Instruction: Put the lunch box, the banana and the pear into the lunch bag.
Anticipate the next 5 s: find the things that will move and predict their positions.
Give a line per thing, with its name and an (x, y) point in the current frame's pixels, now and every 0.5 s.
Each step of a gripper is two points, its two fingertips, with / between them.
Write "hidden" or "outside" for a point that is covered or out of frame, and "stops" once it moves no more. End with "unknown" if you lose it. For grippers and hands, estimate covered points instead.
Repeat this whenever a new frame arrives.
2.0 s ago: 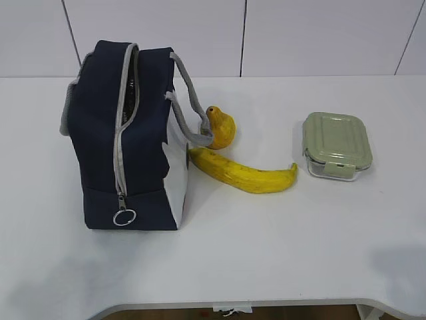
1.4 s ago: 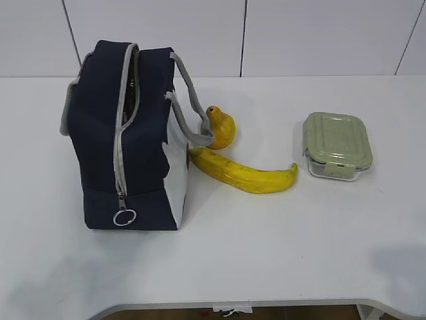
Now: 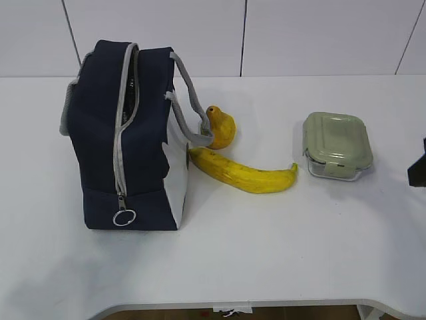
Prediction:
green-lidded lunch box: (337, 145) (337, 145) (337, 145) (337, 145) (337, 145) (337, 145) (334, 145) (331, 144) stops
robot's right gripper: (410, 178)/outside outside (420, 123)/outside (412, 121)/(422, 139) (378, 139)/(391, 164) (362, 132)/(374, 155) (355, 129)/(365, 150) (343, 130)/(353, 150) (342, 133)/(351, 152) (343, 136)/(350, 150) (343, 136)/(349, 149)

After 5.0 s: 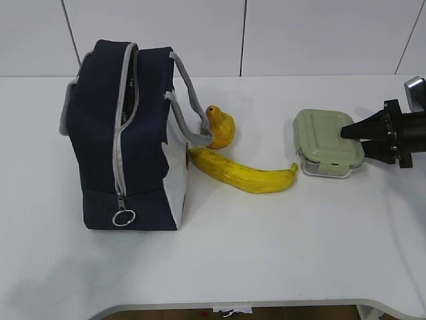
navy lunch bag: (129, 137) (129, 137) (129, 137) (129, 137) (129, 137) (129, 137) (128, 138) (128, 139) (127, 139) (125, 141) (122, 145)
green-lidded lunch box: (328, 143) (338, 145) (332, 108) (306, 72) (235, 43) (193, 30) (164, 28) (147, 42) (160, 66) (158, 91) (142, 116)
robot's left gripper: outside outside outside outside (42, 110)/(61, 101) (66, 95)/(83, 85) (81, 100)/(81, 100) (81, 100)/(81, 100) (78, 101)/(78, 101) (85, 90)/(85, 90) (76, 103)/(76, 103)
robot's right gripper: (343, 136)/(349, 149) (353, 137)/(362, 150) (370, 90)/(379, 106) (320, 59)/(330, 76) (250, 22)/(260, 44) (219, 11)/(231, 33) (186, 7)/(200, 31) (172, 27)/(186, 49) (199, 68)/(215, 80) (155, 59)/(173, 75) (147, 100)/(163, 115)

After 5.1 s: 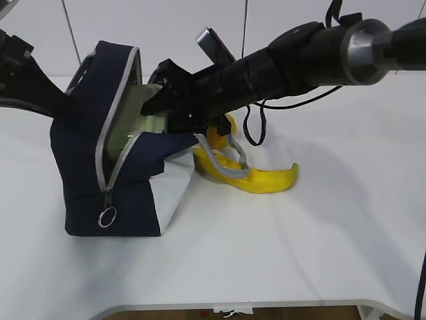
green-lidded lunch box: (138, 122) (133, 133) (132, 149) (129, 153) (126, 157) (123, 161) (120, 162) stops
robot's left gripper: (70, 113)/(71, 113) (69, 121)/(69, 121) (69, 122)/(69, 122) (68, 123)/(69, 123) (68, 124)/(68, 124) (66, 126)/(66, 126) (60, 131)/(60, 131) (59, 132)/(59, 132) stops
robot's right gripper: (149, 108)/(165, 122) (142, 128)/(158, 141) (141, 138)/(157, 151) (137, 134)/(163, 154) (144, 109)/(173, 120) (201, 121)/(229, 116) (257, 157)/(277, 138) (260, 166)/(271, 142) (250, 176)/(260, 153) (245, 179)/(258, 157) (241, 180)/(255, 159)

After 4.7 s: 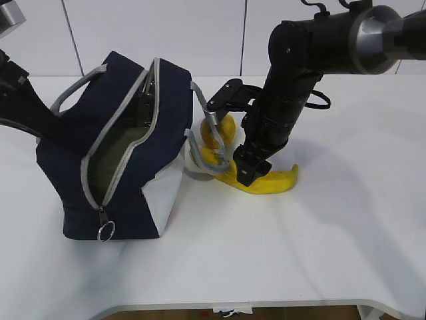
navy lunch bag: (116, 146) (115, 146) (115, 146) (114, 146) (114, 145) (115, 144) (120, 142) (126, 141) (137, 138) (143, 135) (133, 139)
green-lidded lunch box: (118, 162) (118, 162) (118, 162) (117, 162) (116, 162) (116, 162) (120, 161) (126, 161) (137, 158) (144, 155) (137, 159)
yellow banana: (242, 175) (242, 175) (248, 178) (247, 169) (272, 133) (300, 85) (238, 39) (151, 49) (149, 85) (151, 114) (134, 127)
robot's left gripper: (58, 135)/(59, 135) (59, 134)/(59, 134) (59, 134)/(59, 134) (59, 134)/(59, 134) (59, 134)/(59, 134) (59, 133)/(59, 133) (75, 118)/(75, 118) (86, 105)/(86, 105) (92, 95)/(92, 95) (95, 91)/(95, 91) (93, 95)/(93, 95)
robot's right gripper: (245, 180)/(258, 158) (237, 182)/(252, 161) (242, 187)/(250, 175) (244, 183)/(251, 175) (251, 149)/(260, 141) (299, 92)/(309, 82) (219, 28)/(234, 28) (123, 13)/(139, 25) (125, 71)/(139, 79) (145, 96)/(160, 102) (142, 65)/(173, 74)

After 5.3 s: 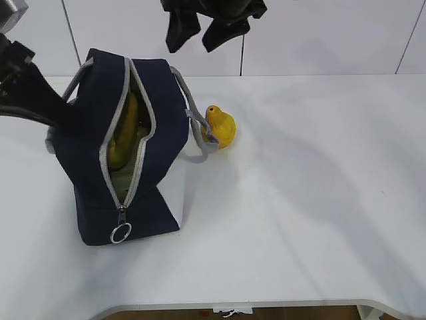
navy lunch bag: (120, 144) (114, 149) (114, 149) (113, 149) (113, 149) (113, 149) (116, 147) (120, 144) (124, 142) (128, 141) (129, 141)
yellow banana: (124, 132) (121, 133) (121, 132) (121, 132) (121, 132) (121, 132) (121, 133) (123, 133) (125, 132) (128, 131) (134, 129)
yellow pear: (218, 129) (218, 129) (218, 129) (218, 129) (219, 129) (229, 106) (207, 47) (173, 37) (151, 73) (129, 108) (137, 129)
robot's left gripper: (74, 123)/(74, 123) (44, 148)/(44, 148) (43, 148)/(44, 148) (41, 150)/(41, 150) (40, 150)/(41, 150) (40, 151)/(40, 151) (44, 148)/(44, 148) (84, 106)/(84, 105) (85, 106)/(85, 106) (84, 106)/(84, 106) (81, 110)/(81, 110)
robot's right gripper: (177, 47)/(207, 48) (205, 74)/(233, 68) (206, 102)/(232, 96) (205, 118)/(230, 112) (208, 116)/(225, 112) (228, 101)/(239, 97) (214, 8)/(228, 8) (169, 20)/(183, 24) (138, 63)/(150, 68) (127, 74)/(146, 82) (154, 47)/(185, 51)

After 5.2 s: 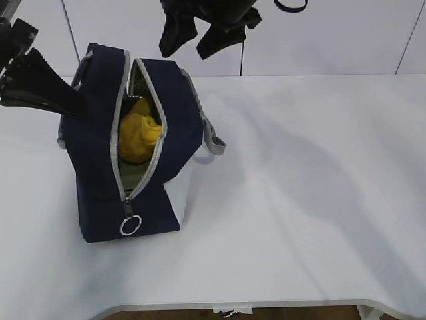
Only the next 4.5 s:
navy lunch bag: (129, 141) (129, 141) (130, 141) (157, 134) (189, 125) (200, 125) (208, 127) (211, 132) stops
yellow banana: (136, 128) (136, 128) (136, 128) (163, 125) (195, 121) (213, 122) (223, 122) (226, 122) stops
yellow pear: (140, 137) (139, 137) (140, 138) (166, 131) (198, 123) (216, 118) (226, 115) (228, 113) stops
robot's left gripper: (80, 110)/(80, 110) (80, 110)/(80, 110) (80, 110)/(80, 110) (109, 109)/(109, 109) (158, 83)/(158, 83) (181, 86)/(181, 86) (187, 99)/(187, 99) (185, 117)/(194, 106) (164, 107)/(174, 88) (97, 145)/(116, 136)
robot's right gripper: (169, 55)/(200, 57) (171, 87)/(202, 90) (177, 102)/(199, 104) (194, 98)/(194, 98) (233, 74)/(233, 74) (254, 75)/(254, 75) (269, 66)/(269, 66) (249, 68)/(265, 65) (225, 56)/(258, 56) (241, 16)/(274, 14)

